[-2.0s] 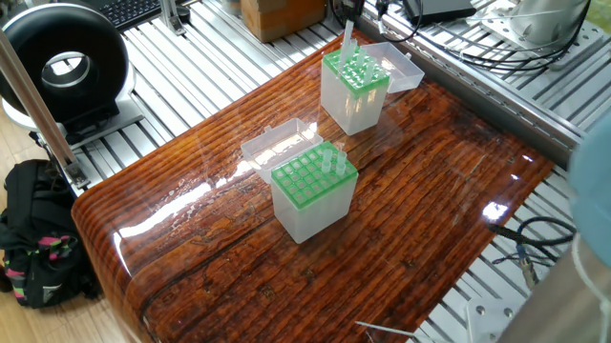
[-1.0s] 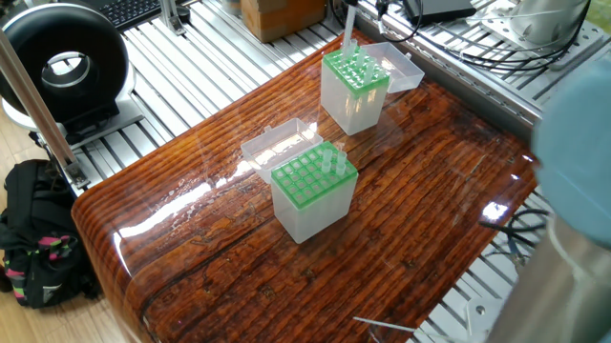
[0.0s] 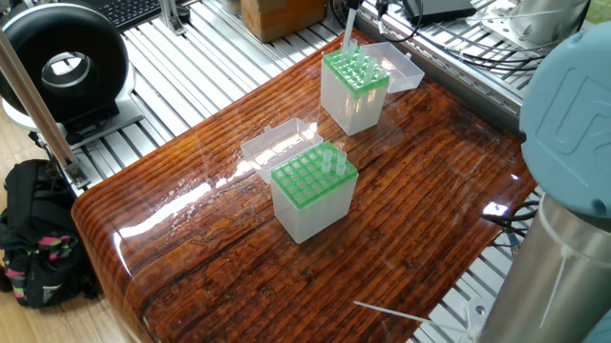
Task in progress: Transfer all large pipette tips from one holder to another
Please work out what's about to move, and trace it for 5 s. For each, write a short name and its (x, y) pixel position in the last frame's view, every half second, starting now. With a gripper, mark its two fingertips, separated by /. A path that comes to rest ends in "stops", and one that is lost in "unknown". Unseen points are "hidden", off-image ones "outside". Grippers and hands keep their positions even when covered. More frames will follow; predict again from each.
large translucent pipette tip: (347, 35) (360, 39) (360, 39) (360, 39) (363, 48) (363, 48) (362, 52) (357, 74) stops
gripper: (364, 12)/(364, 11) (369, 17)/(370, 17) (370, 17)/(370, 16) (368, 15)/(369, 14) (366, 17)/(367, 16) (367, 18)/(367, 17) (363, 24)/(367, 19) (364, 27)/(370, 17) (363, 27)/(369, 17) (338, 56)/(347, 48) (315, 90)/(325, 82)

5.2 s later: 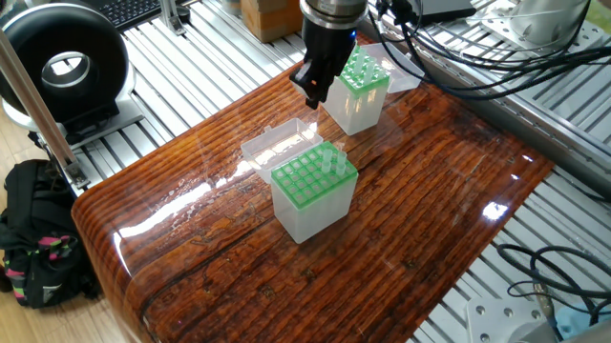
gripper: (308, 107)/(317, 100) (309, 111)/(318, 102) (307, 137)/(319, 128) (310, 150)/(326, 139) (312, 148)/(327, 137) (311, 148)/(326, 138) (314, 151)/(328, 141) (316, 157)/(329, 147) (318, 160)/(331, 150) (321, 160)/(333, 152) (323, 160)/(333, 153)

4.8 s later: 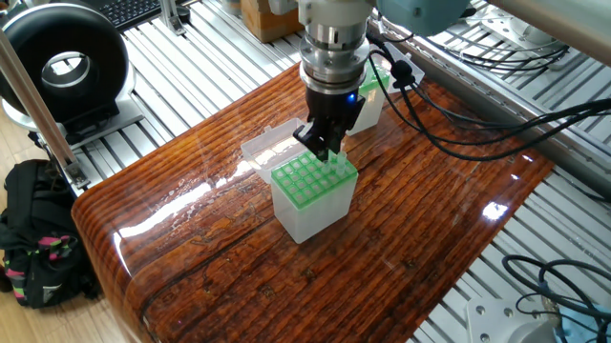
large translucent pipette tip: (325, 175) (325, 175) (325, 175) (327, 171) (329, 157) (333, 148) (333, 147) (333, 147) (345, 108) (358, 78) (369, 70)
gripper: (320, 160)/(332, 151) (322, 161)/(333, 152) (324, 159)/(331, 154) (325, 157)/(330, 154) (325, 148)/(330, 145) (328, 133)/(333, 130) (335, 121)/(340, 118) (345, 111)/(351, 107) (352, 101)/(359, 97) (350, 81)/(356, 78) (363, 53)/(368, 49)

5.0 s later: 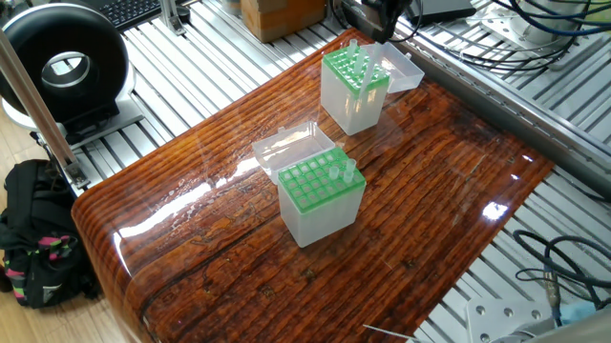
large translucent pipette tip: (369, 70) (369, 70) (372, 67) (368, 36) (354, 26) (355, 24) (354, 22) (347, 12) (345, 19) (352, 21) (358, 29)
gripper: (376, 43)/(378, 40) (380, 38)/(382, 36) (379, 31)/(382, 29) (373, 5)/(376, 3) outside (364, 2)/(365, 1) outside outside outside outside (363, 4)/(364, 3)

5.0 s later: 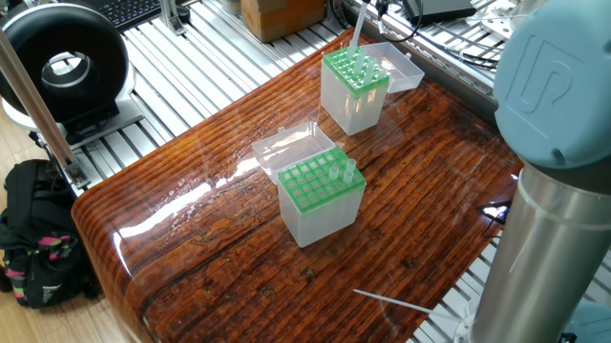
large translucent pipette tip: (358, 29) (357, 31) (356, 32) (356, 32) (356, 33) (355, 33) (355, 33) (353, 34) (353, 34) (353, 34) (347, 69)
gripper: (362, 4)/(363, 3) (362, 6)/(363, 5) (361, 6)/(362, 6) (361, 7)/(362, 6) (359, 9)/(362, 6) (357, 8)/(361, 5) (356, 8)/(360, 4) (355, 9)/(361, 4) (354, 11)/(362, 4) (352, 12)/(360, 5) (338, 36)/(347, 30)

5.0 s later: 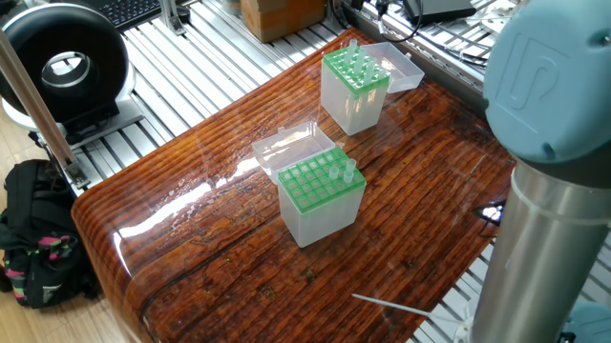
gripper: (344, 22)/(352, 16) (337, 58)/(346, 52) (349, 70)/(357, 64) (347, 90)/(356, 83) (330, 122)/(341, 116) (330, 145)/(341, 138) (335, 149)/(345, 141) (336, 159)/(345, 149) (337, 164)/(344, 156) (355, 165)/(361, 152) (340, 162)/(346, 151)

